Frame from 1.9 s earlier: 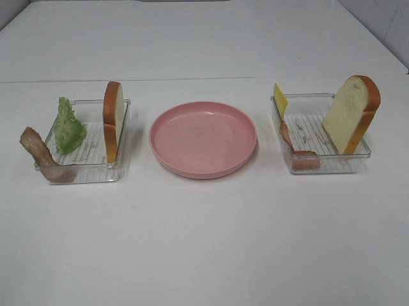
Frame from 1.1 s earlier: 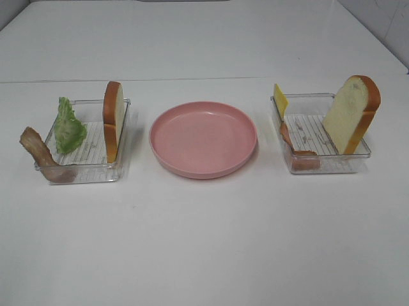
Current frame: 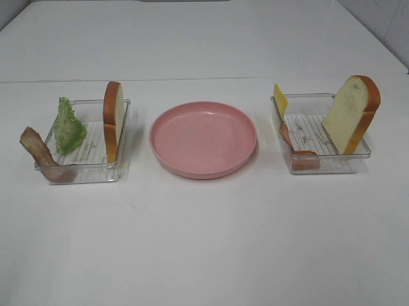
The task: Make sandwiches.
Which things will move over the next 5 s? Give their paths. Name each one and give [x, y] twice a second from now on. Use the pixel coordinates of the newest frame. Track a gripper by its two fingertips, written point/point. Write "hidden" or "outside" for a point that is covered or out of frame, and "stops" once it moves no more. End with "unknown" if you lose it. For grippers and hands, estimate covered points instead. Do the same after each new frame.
white bread slice: [113, 122] [113, 122] [113, 122] [113, 122] [113, 122] [112, 122] [110, 124] [113, 110] [123, 79] [165, 75] [205, 100]
left gripper: outside outside outside outside outside [86, 104]/[123, 109] [95, 103]/[118, 107] [102, 86]/[118, 91] [107, 53]/[124, 58] [143, 52]/[159, 55] [180, 82]/[195, 81]

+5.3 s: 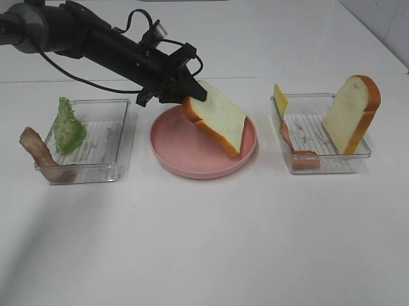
white bread slice: [215, 119] [211, 125] [208, 130] [204, 135] [202, 139] stops
left gripper: [190, 103]/[205, 100] [182, 112]/[210, 100] [175, 117]/[208, 107] [163, 102]/[197, 103] [130, 73]/[168, 74] [74, 33]/[115, 37] [25, 64]/[68, 69] [24, 95]/[65, 98] [37, 116]/[75, 119] [44, 119]/[66, 121] [50, 115]/[60, 116]

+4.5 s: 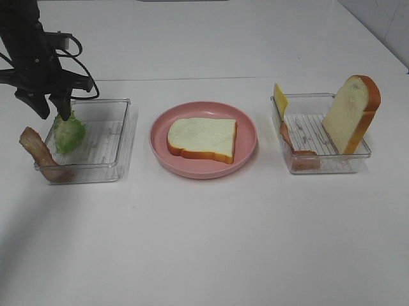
green lettuce leaf: [68, 129] [66, 122] [84, 82] [157, 51] [226, 77] [227, 117] [212, 129] [207, 133] stops
left gripper: [45, 119]/[66, 120] [50, 114]/[59, 116] [73, 76]/[77, 76] [147, 47]/[150, 45] [217, 74]/[220, 71] [220, 112]/[224, 109] [199, 125]/[202, 123] [175, 113]/[198, 112] [139, 90]/[180, 94] [66, 63]/[115, 78] [15, 91]/[66, 101]

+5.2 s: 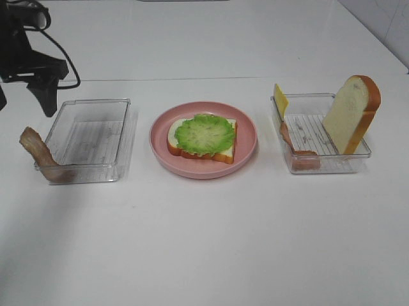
brown bacon strip: [45, 158] [45, 158] [45, 158] [45, 158] [46, 157] [68, 131] [91, 105] [168, 88] [218, 115] [229, 108] [221, 118]
left gripper: [0, 110]/[50, 117] [9, 134]/[59, 137] [16, 139]/[62, 142] [23, 139]/[63, 144] [30, 147]/[55, 150] [58, 120]/[73, 121] [86, 94]/[92, 92] [161, 78]/[164, 75] [214, 108]/[218, 104] [221, 101]/[225, 96] [210, 109]/[214, 105]

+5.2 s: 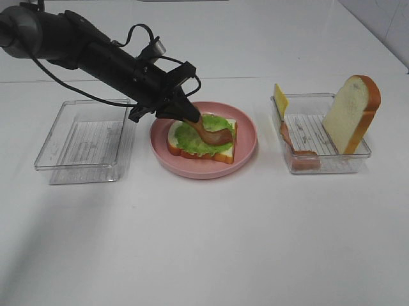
brown bacon strip: [206, 132] [201, 134] [197, 135] stops
left gripper: [195, 122]/[199, 119] [178, 118]/[197, 114] [161, 115]/[194, 109] outside outside outside outside outside outside outside outside
right gripper: outside outside outside outside outside outside outside outside [390, 55]/[408, 61] [302, 80]/[347, 80] [276, 117]/[313, 117]

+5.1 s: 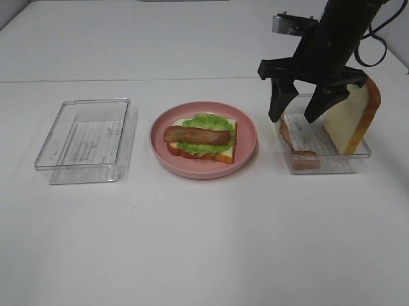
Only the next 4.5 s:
reddish bacon strip: [297, 150] [297, 150] [297, 150] [297, 150] [300, 150] [297, 129] [256, 72] [198, 68] [173, 88] [174, 113]
right gripper: [273, 122]/[309, 122] [271, 131]/[302, 131] [275, 135]/[300, 134] [278, 140]/[295, 139] [284, 140]/[289, 139] [290, 118]/[294, 117] [260, 58]/[263, 60] [198, 49]/[201, 54] [174, 65]/[177, 71] [182, 95]/[184, 100]

